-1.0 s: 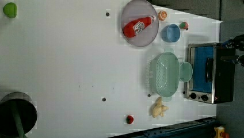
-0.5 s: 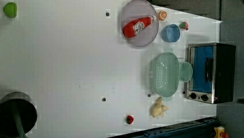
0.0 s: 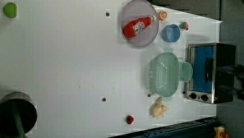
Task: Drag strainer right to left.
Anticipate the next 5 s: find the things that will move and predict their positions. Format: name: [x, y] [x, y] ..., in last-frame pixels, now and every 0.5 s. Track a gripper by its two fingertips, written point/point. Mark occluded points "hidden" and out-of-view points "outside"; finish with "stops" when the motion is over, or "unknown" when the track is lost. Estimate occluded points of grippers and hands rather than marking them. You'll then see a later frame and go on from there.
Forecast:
green oval strainer: [164, 75] [164, 75] [164, 75] [164, 75] [157, 74] [149, 76] [135, 78] [122, 79] [117, 76] [105, 77] [95, 80]
black two-finger gripper: [217, 69]/[220, 87] [167, 74]/[172, 89] [158, 70]/[160, 86] [157, 67]/[156, 84] [149, 66]/[150, 83] [139, 68]/[140, 85] [123, 70]/[124, 89] [107, 71]/[109, 88] [101, 67]/[102, 86] [89, 68]/[89, 88] [78, 72]/[81, 92]

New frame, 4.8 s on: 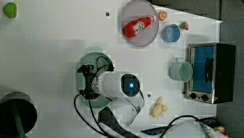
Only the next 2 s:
black two-finger gripper: [78, 71]/[80, 91] [80, 73]/[83, 92] [103, 66]/[105, 88] outside outside

